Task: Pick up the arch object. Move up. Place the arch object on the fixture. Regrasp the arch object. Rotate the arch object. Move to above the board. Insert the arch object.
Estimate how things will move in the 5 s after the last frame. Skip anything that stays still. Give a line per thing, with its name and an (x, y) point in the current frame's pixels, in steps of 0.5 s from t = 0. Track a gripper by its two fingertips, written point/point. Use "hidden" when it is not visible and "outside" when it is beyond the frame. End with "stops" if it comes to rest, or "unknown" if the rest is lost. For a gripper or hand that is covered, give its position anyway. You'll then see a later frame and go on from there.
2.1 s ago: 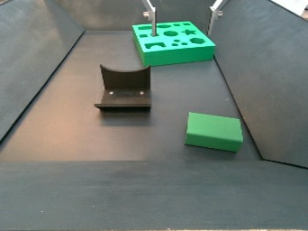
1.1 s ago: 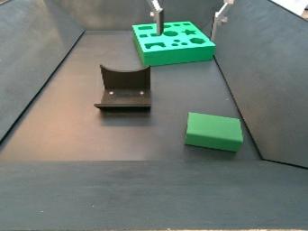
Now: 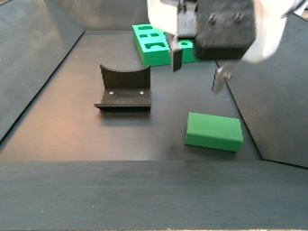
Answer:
green arch block: (214, 132) (214, 132) (214, 132) (214, 132) (213, 131) (212, 130) (211, 127) (213, 124) (219, 110) (225, 91) (237, 62)
gripper: (178, 72)/(214, 91) (182, 80)/(206, 104) (188, 98)/(198, 126) (195, 112)/(195, 141) (200, 117)/(200, 147) (199, 123)/(198, 136) (197, 120)/(196, 133) (198, 120)/(198, 133) (203, 104)/(203, 117) (207, 84)/(207, 97) (216, 55)/(217, 65)

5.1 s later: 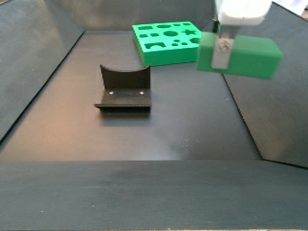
green arch block: (239, 55) (201, 23) (175, 3) (156, 4) (135, 27) (120, 23) (122, 27) (124, 44) (124, 67) (124, 80) (124, 81)
gripper: (214, 50)/(216, 60) (180, 21)/(185, 28) (158, 4)/(168, 9) outside/(157, 4) (122, 29)/(141, 35) (109, 29)/(129, 32) (112, 30)/(132, 30) (115, 55)/(133, 54) (117, 84)/(133, 83) (115, 91)/(131, 91) (104, 84)/(139, 84)

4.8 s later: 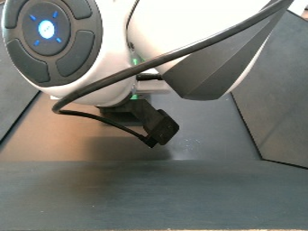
gripper: (106, 91)/(140, 90) (100, 71)/(138, 71) (97, 45)/(138, 45) (100, 8)/(141, 6) (101, 8)/(141, 6) (101, 10)/(141, 7) (101, 9)/(143, 7) (101, 7)/(144, 6) (100, 7)/(144, 3) (104, 19)/(146, 15) (108, 49)/(147, 45)

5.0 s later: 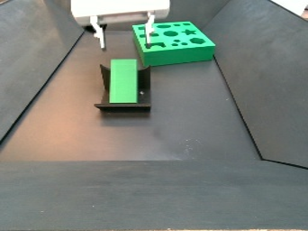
green arch block: (124, 81) (124, 81) (128, 76) (136, 68) (144, 60) (162, 36) (185, 10) (202, 2) (198, 5) (195, 9) (200, 11)
gripper: (108, 49)/(147, 45) (110, 70)/(146, 67) (110, 79)/(144, 76) (121, 76)/(137, 75) (135, 59)/(152, 57) (151, 35)/(170, 34) (173, 2)/(194, 1) outside outside outside outside

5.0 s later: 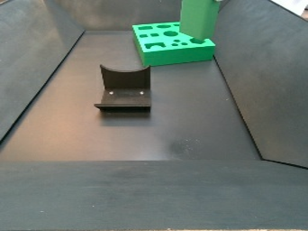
green arch block: (200, 11) (201, 12) (200, 12) (199, 11) (199, 10) (200, 10) (201, 10) (203, 12) (198, 35) (193, 58) (191, 71)
gripper: outside outside outside outside outside outside outside outside (205, 31)/(187, 32) (200, 57)/(184, 58) (197, 73)/(181, 73)

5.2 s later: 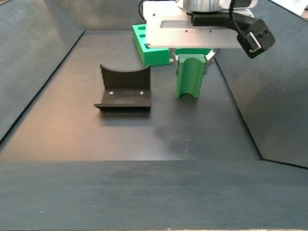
gripper: (196, 73)/(181, 73) (206, 70)/(172, 70) (212, 48)/(174, 47) (211, 45)/(176, 48) (207, 42)/(180, 51) (202, 40)/(186, 54) (196, 39)/(192, 55) (190, 39)/(200, 56) (184, 39)/(206, 55) (179, 41)/(211, 53) (176, 43)/(214, 51)

